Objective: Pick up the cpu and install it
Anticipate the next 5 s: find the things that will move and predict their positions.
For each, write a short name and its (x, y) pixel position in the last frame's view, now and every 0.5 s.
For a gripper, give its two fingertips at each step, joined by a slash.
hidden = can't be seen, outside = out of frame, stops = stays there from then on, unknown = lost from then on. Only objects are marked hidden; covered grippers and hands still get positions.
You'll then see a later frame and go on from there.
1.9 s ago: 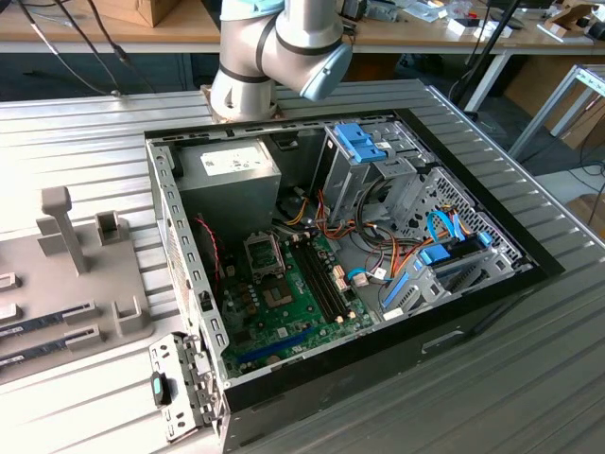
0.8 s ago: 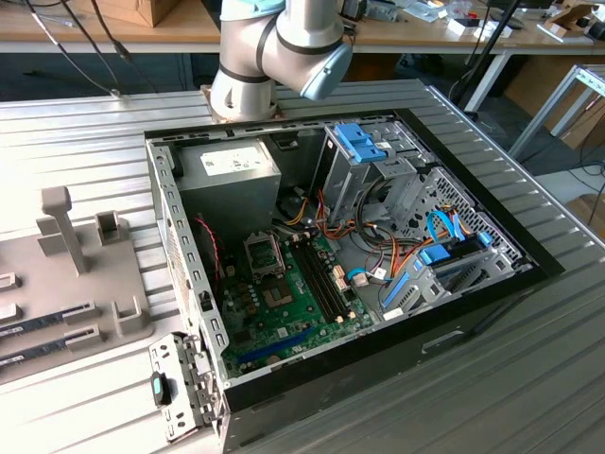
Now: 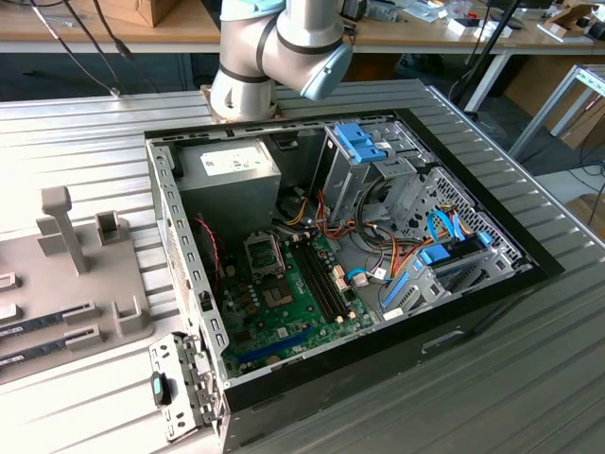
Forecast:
gripper: outside outside outside outside outside outside outside outside (0, 194)/outside (15, 192)/outside (33, 190)/outside

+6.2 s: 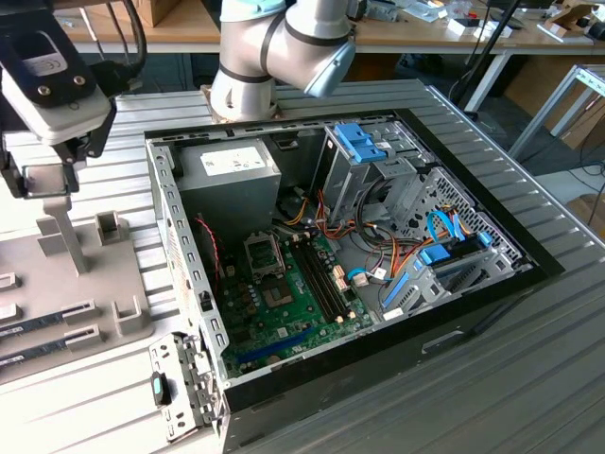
square silver CPU: (44, 181) (59, 179) (71, 177) (85, 175) (98, 173) (111, 171) (124, 170) (137, 168) (150, 167) (161, 165) (171, 164)
gripper: (70, 184)/(22, 189) (81, 183)/(34, 187) (95, 181)/(49, 185) (106, 179)/(61, 183) (119, 178)/(75, 181) (132, 176)/(90, 179) (143, 174)/(101, 178) (157, 172)/(116, 176) (169, 171)/(129, 174) (179, 169)/(141, 172) (189, 168)/(152, 171)

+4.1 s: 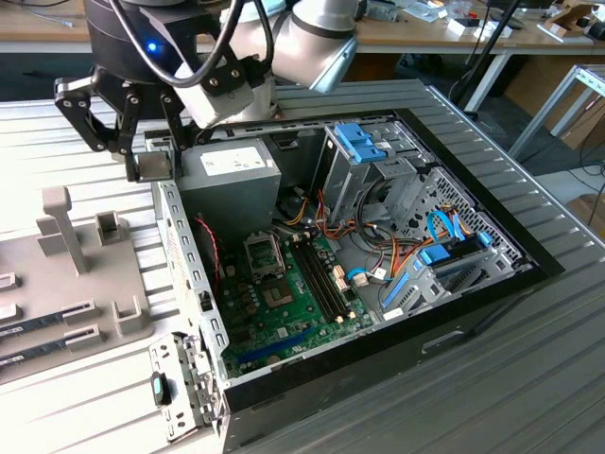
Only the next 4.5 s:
square silver CPU: (152, 166) (163, 165) (173, 163) (185, 161) (196, 160) (206, 158) (216, 157) (227, 156) (238, 154) (249, 153)
gripper: (172, 170)/(133, 173) (181, 169)/(143, 172) (191, 167)/(154, 171) (201, 166)/(164, 169) (213, 165)/(177, 167) (222, 163)/(186, 166) (231, 162)/(197, 165) (240, 161)/(206, 163) (252, 159)/(219, 162) (263, 158)/(231, 160)

